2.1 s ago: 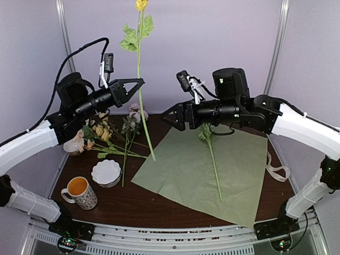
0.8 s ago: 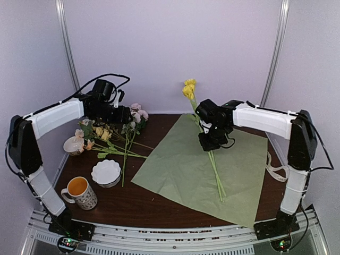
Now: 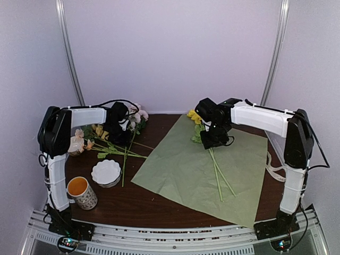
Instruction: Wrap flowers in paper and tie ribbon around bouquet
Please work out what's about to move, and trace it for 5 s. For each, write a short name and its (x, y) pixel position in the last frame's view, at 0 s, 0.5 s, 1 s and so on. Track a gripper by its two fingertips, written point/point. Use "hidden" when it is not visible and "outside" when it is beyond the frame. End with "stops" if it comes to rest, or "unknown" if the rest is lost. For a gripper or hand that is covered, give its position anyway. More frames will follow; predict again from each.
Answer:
pale pink flower stem: (129, 133) (131, 131) (117, 79) (145, 58) (178, 66) (208, 122) (220, 143) stops
robot's left gripper: (124, 145)/(129, 146) (125, 144)/(125, 144) (119, 99)/(119, 99) (152, 80)/(152, 80) (159, 87)/(162, 90) (114, 115)/(127, 113) (123, 141)/(128, 141) (128, 148)/(133, 148) (128, 137)/(136, 137) (127, 137)/(137, 139) (116, 132)/(126, 133)
robot's right gripper: (206, 148)/(215, 145) (204, 148)/(214, 146) (188, 129)/(198, 127) (153, 104)/(162, 101) (161, 101)/(162, 101) (220, 146)/(220, 145) (217, 155)/(226, 153) (218, 158)/(227, 156) stops

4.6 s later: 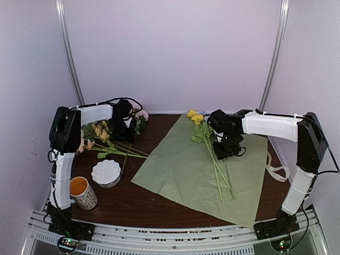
cream rose spray: (108, 133) (106, 133) (105, 133) (106, 132) (107, 132) (112, 112) (106, 69) (144, 42) (177, 49) (201, 71) (204, 122)
pink flower stem: (137, 125) (134, 126) (135, 126) (135, 126) (135, 126) (126, 128) (123, 128) stops
robot's left gripper: (123, 142)/(133, 143) (112, 132)/(123, 132) (115, 138)/(120, 137) (114, 130)/(114, 130) (113, 138)/(122, 136) (115, 130)/(115, 130) (103, 83)/(104, 83) (151, 62)/(151, 62) (175, 68)/(175, 68) (151, 80)/(166, 82) (119, 134)/(131, 134)
robot's right gripper: (219, 158)/(228, 155) (219, 158)/(228, 156) (219, 159)/(228, 157) (219, 160)/(228, 157) (219, 160)/(228, 157) (220, 161)/(229, 158) (210, 149)/(220, 145) (167, 104)/(176, 101) (171, 93)/(171, 93) (213, 119)/(213, 119) (220, 154)/(227, 153)

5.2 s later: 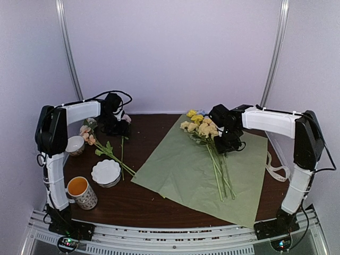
pink flower stem: (123, 129) (128, 131) (117, 78) (137, 59) (162, 47) (196, 69) (198, 106) (198, 139) (194, 141) stops
white rose stem: (99, 138) (99, 138) (97, 138) (97, 138) (97, 138) (97, 138) (97, 138) (97, 138) (100, 137) (103, 132) (104, 130)
robot's left gripper: (118, 136)/(128, 136) (125, 143)/(125, 143) (120, 97)/(120, 97) (148, 69)/(148, 69) (162, 72)/(162, 72) (131, 76)/(148, 77) (94, 134)/(110, 134) (91, 142)/(102, 141) (97, 147)/(101, 146) (99, 138)/(99, 138) (100, 136)/(100, 136)
robot's right gripper: (220, 152)/(228, 150) (221, 153)/(229, 151) (209, 141)/(217, 139) (172, 89)/(179, 88) (157, 97)/(158, 97) (211, 116)/(212, 116) (219, 153)/(229, 150) stops

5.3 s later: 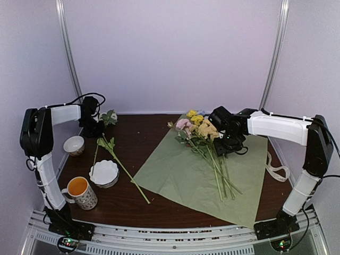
white rose stem: (105, 129) (105, 129) (105, 128) (103, 123) (119, 79) (165, 36) (204, 42) (210, 86) (209, 124) (208, 133) (208, 135)
peach flower stem: (110, 150) (109, 151) (109, 151) (109, 151) (109, 151) (109, 151) (109, 151) (109, 151) (110, 151) (110, 151) (119, 129)
robot's left gripper: (101, 136)/(102, 136) (93, 140)/(102, 139) (97, 152)/(100, 152) (99, 151)/(100, 151) (99, 107)/(99, 107) (145, 97)/(145, 97) (160, 109)/(163, 116) (119, 99)/(135, 102) (92, 131)/(107, 127) (92, 149)/(107, 145) (106, 141)/(106, 141)
robot's right gripper: (219, 152)/(230, 149) (218, 152)/(230, 148) (217, 153)/(229, 149) (218, 154)/(230, 150) (207, 143)/(220, 139) (160, 82)/(167, 81) (164, 80)/(164, 80) (215, 130)/(216, 130) (218, 142)/(224, 140) (217, 146)/(226, 143) (220, 148)/(229, 145)

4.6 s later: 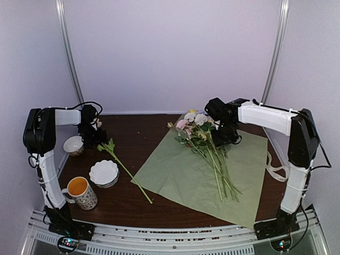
pale pink flower stem: (222, 145) (222, 145) (222, 145) (222, 145) (222, 145) (222, 145) (222, 145) (222, 145) (222, 145) (218, 147) (216, 149)
white rose stem: (208, 135) (208, 135) (208, 135) (208, 135) (208, 136) (206, 137) (206, 137) (205, 137) (205, 138) (201, 138) (199, 138)
peach flower stem: (110, 151) (122, 120) (134, 90) (162, 85) (207, 100) (201, 135) (196, 135) (194, 137) (192, 139) (187, 138) (184, 137)
green wrapping paper: (206, 168) (206, 168) (206, 168) (206, 168) (206, 168) (206, 168) (205, 168) (205, 168) (204, 168) (198, 170) (194, 171)
robot's left gripper: (95, 147)/(108, 143) (107, 139)/(107, 139) (131, 77)/(131, 77) (160, 78)/(160, 78) (142, 95)/(154, 98) (122, 147)/(134, 158) (121, 156)/(133, 168) (121, 163)/(132, 176) (121, 165)/(132, 178) (119, 161)/(129, 175) (152, 166)/(156, 188)
robot's right gripper: (218, 145)/(227, 142) (220, 147)/(229, 144) (182, 125)/(192, 122) (164, 107)/(164, 107) (212, 111)/(212, 111) (203, 135)/(212, 133) (224, 146)/(239, 144) (254, 169)/(267, 177) (248, 175)/(251, 178) (220, 181)/(224, 183) (234, 173)/(246, 176)

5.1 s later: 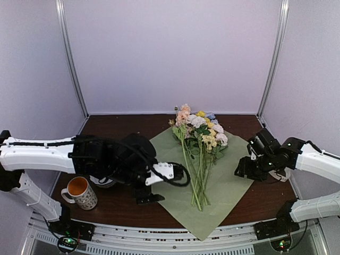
green wrapping paper: (193, 172) (193, 172) (193, 172) (193, 171) (193, 168) (195, 165) stops
robot's left gripper: (162, 175)/(163, 198) (187, 218)/(179, 236) (192, 216)/(182, 232) (192, 212)/(185, 222) (190, 204)/(190, 204) (189, 194)/(189, 194) (188, 196)/(188, 196) (188, 196)/(188, 196) (187, 197)/(187, 197) (184, 189)/(182, 201) (176, 191)/(176, 202)
robot's right gripper: (235, 174)/(247, 176) (214, 191)/(226, 190) (207, 196)/(218, 195) (207, 189)/(219, 189) (207, 185)/(219, 184) (214, 177)/(221, 170) (208, 201)/(213, 190) (210, 208)/(214, 196) (209, 202)/(209, 202) (210, 191)/(210, 191) (207, 183)/(207, 183)

